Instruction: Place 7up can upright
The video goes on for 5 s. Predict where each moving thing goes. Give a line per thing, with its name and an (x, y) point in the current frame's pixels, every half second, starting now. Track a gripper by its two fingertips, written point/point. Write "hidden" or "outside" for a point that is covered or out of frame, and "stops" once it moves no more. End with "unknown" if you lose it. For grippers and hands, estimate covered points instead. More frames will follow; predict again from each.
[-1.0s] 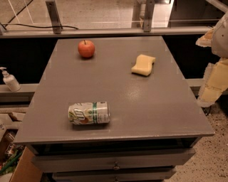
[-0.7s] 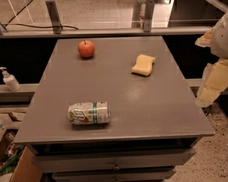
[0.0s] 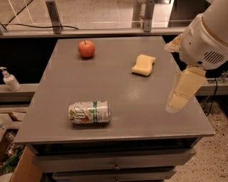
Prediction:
silver and green 7up can: (89, 113) (89, 113) (89, 113) (89, 113) (89, 113) (89, 113) (89, 113) (89, 113) (89, 110) (89, 105) (89, 98)
robot gripper with yellow fingers: (171, 110)/(165, 48) (146, 115)/(142, 52) (128, 118)/(127, 57) (118, 126)/(115, 61) (105, 137)/(99, 72) (95, 142)/(92, 82) (85, 140)/(85, 87) (80, 137)/(80, 90) (77, 127)/(78, 102) (76, 119)/(78, 97) (76, 111)/(77, 90)

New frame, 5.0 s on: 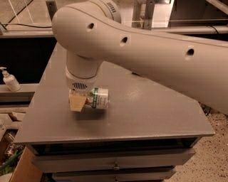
silver and green 7up can: (89, 98) (92, 90) (95, 81) (96, 75) (97, 73) (95, 76) (96, 82) (98, 86) (100, 88) (104, 89) (106, 89)
robot gripper with yellow fingers: (76, 111)/(77, 90) (76, 99)/(79, 81) (78, 86)/(82, 70) (80, 77)/(85, 61) (81, 74)/(86, 57) (81, 77)/(85, 59) (82, 83)/(87, 65) (84, 87)/(89, 69) (88, 89)/(92, 71) (92, 89)/(97, 71) (97, 95)/(105, 68)

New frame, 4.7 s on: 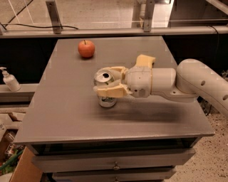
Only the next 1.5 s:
robot gripper with yellow fingers: (94, 89)/(100, 71) (99, 97)/(107, 67) (106, 101)/(116, 61) (113, 102)/(123, 57)

